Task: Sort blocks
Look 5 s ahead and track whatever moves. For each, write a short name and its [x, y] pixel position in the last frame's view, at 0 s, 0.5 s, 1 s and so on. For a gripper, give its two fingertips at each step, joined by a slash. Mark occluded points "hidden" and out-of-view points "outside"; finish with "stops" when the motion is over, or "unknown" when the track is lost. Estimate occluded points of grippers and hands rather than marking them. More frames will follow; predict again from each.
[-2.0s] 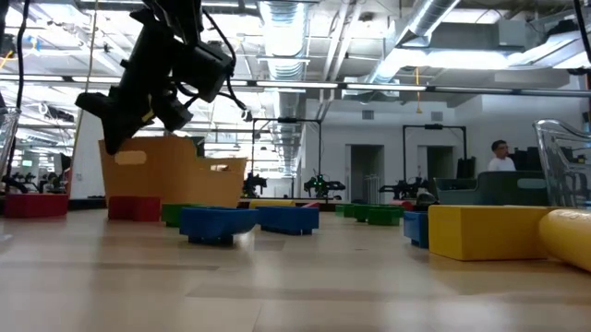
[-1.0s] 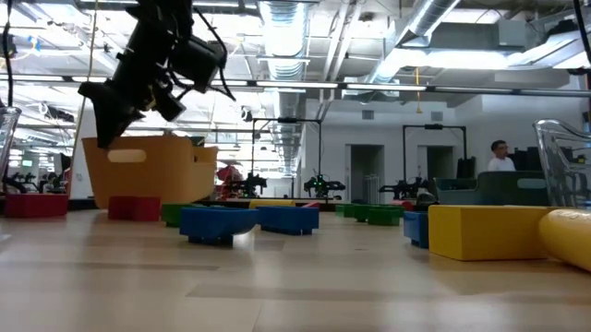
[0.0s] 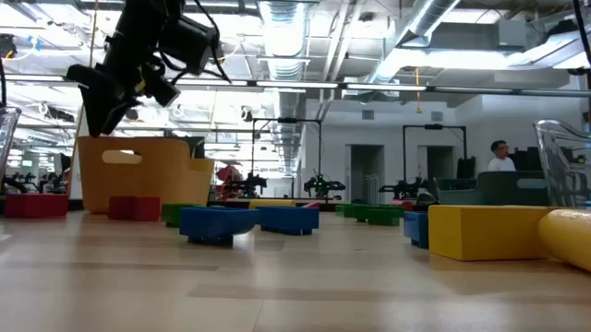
orange plastic basket: [145, 175] [145, 175] [145, 175] [145, 175] [145, 175] [145, 175] [145, 175] [145, 175] [141, 172] [128, 175] [128, 175]
robot's left gripper: [101, 130]/[90, 133] [110, 102]/[94, 101] [59, 105]/[60, 106] [23, 142]/[42, 145] [35, 154]/[45, 163] [31, 166]/[32, 180] [39, 169]/[39, 183] [46, 176]/[52, 191] [26, 179]/[30, 191] [26, 177]/[30, 189] [8, 186]/[12, 198]

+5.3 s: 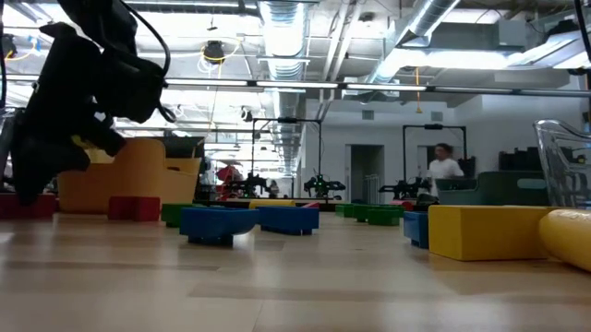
red rectangular block: [24, 206] [44, 207] [65, 208] [85, 209] [85, 209] [85, 209] [89, 206] [96, 209] [97, 210] [97, 210] [112, 164]
robot's left gripper: [14, 188]/[18, 201] [22, 200]/[22, 210] [88, 158]/[89, 160] [95, 169]/[72, 171] [93, 200]/[67, 205] [92, 200]/[74, 202] [89, 195]/[75, 197] [109, 172]/[100, 173] [120, 180]/[105, 180] [107, 203]/[87, 207] [108, 206]/[94, 207]

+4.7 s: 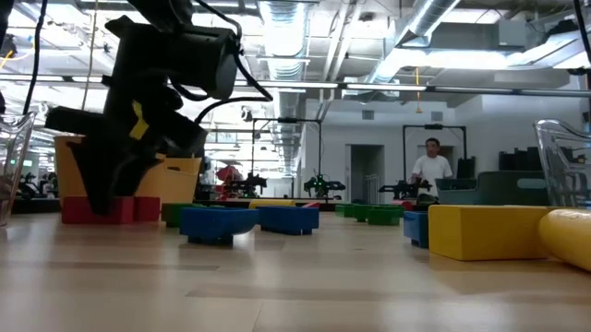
red rectangular block: [97, 210] [123, 133] [143, 71] hidden hidden hidden hidden hidden hidden hidden hidden
clear plastic bin: [9, 170] [9, 170] [9, 170] [9, 170] [11, 170] [18, 172] [27, 172] stops
robot's left gripper: [114, 208]/[95, 212] [115, 177]/[101, 178] [102, 52]/[82, 42] outside outside [11, 143]/outside [17, 129]/outside outside outside outside outside

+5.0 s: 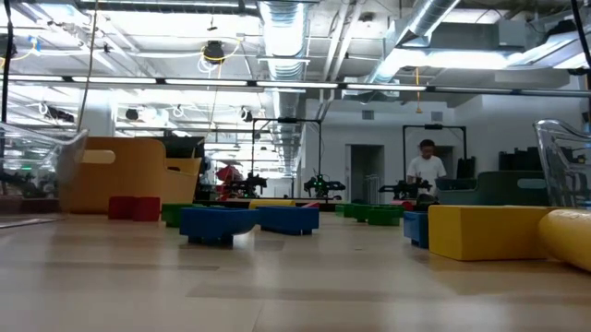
clear plastic bin: [30, 175] [40, 176] stops
green block: [368, 213] [368, 213] [368, 213] [368, 213] [368, 213] [368, 213] [368, 213] [366, 213] [358, 209] [337, 187] [316, 166]
green block: [385, 216] [385, 216] [385, 216] [385, 216] [385, 216] [385, 216] [388, 216] [399, 216] stops
robot's left gripper: outside outside outside [165, 55]/[153, 67] [185, 90]/[178, 97] [192, 85]/[188, 88] [180, 88]/[177, 89] [176, 93]/[174, 95] [177, 92]/[174, 94] [178, 92]/[176, 94] [194, 66]/[197, 65]
robot's right gripper: outside outside outside [354, 18]/[360, 28] [346, 99]/[354, 103] [367, 191]/[374, 187] [357, 201]/[363, 199] [364, 220]/[371, 217] [354, 215]/[358, 213] [357, 211]/[360, 210] [306, 166]/[308, 165]

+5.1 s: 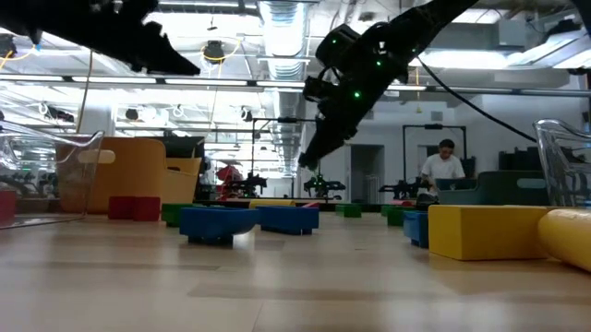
green block: [312, 161] [275, 103] [266, 89] [420, 79] [574, 70] hidden hidden hidden hidden hidden hidden
robot's left gripper: [194, 72]/[199, 71] [191, 79]/[197, 74] [197, 83]/[202, 75] [215, 100]/[216, 95] [223, 81]/[224, 72] [223, 71]/[222, 63] [218, 78]/[212, 72] [239, 77]/[238, 70] [232, 81]/[229, 75] [231, 72]/[228, 66] [205, 80]/[201, 76]
robot's right gripper: [304, 160]/[306, 161] [268, 100]/[272, 106] [260, 84]/[264, 92] [385, 79]/[381, 88] outside outside [570, 55]/[573, 79] [370, 102]/[384, 106] [314, 153]/[332, 157] [311, 172]/[330, 174] [320, 168]/[340, 171]

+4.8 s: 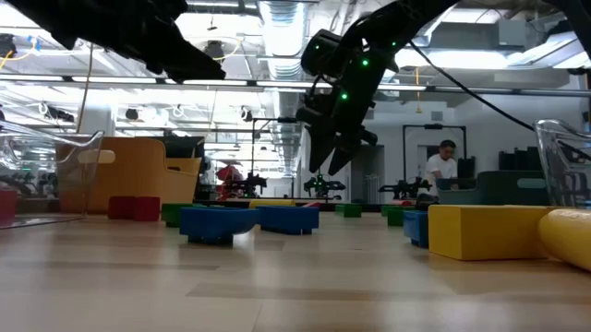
green block: [348, 210] [348, 210] [348, 210] [349, 210] [373, 191] [487, 94] [578, 16] hidden hidden hidden hidden
robot's left gripper: [224, 74]/[220, 69] [196, 68]/[192, 63] [190, 84]/[185, 79] [187, 85]/[181, 80] [188, 83]/[182, 78] [190, 82]/[184, 77] [196, 70]/[192, 64] [198, 65]/[194, 60] [193, 76]/[187, 71] [192, 94]/[188, 88] [212, 116]/[210, 110]
robot's right gripper: [311, 170]/[330, 173] [333, 174]/[355, 174] [332, 201]/[356, 197] [337, 214]/[361, 211] [344, 217]/[356, 216] [400, 120]/[406, 122] outside outside outside [475, 33]/[489, 45] [316, 93]/[330, 104]

